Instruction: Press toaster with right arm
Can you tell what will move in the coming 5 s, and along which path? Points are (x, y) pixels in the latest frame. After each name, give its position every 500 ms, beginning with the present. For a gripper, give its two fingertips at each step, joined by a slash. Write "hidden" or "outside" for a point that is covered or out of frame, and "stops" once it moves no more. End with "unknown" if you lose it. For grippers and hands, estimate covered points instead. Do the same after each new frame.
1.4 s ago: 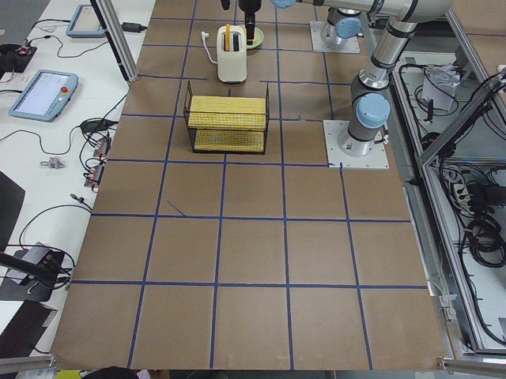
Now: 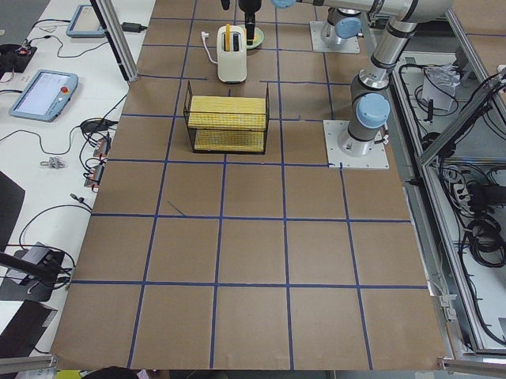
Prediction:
left gripper: outside outside outside (233, 4)/(236, 4) (233, 11)/(235, 11) (232, 19)/(235, 19) (232, 24)/(234, 24) (231, 29)/(234, 29) (230, 33)/(233, 33) stops

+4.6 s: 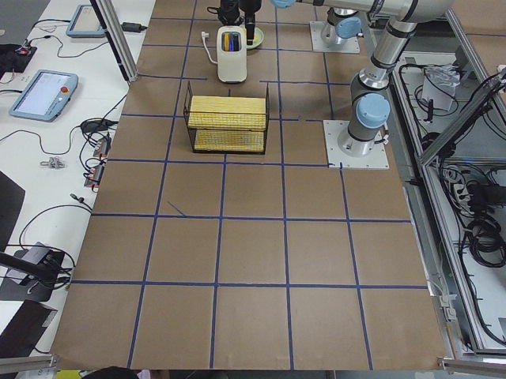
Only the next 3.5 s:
left gripper: (229, 36)/(232, 36) (229, 36)/(232, 36) (230, 24)/(233, 24) (232, 10)/(234, 10) (232, 2)/(235, 2) outside outside outside

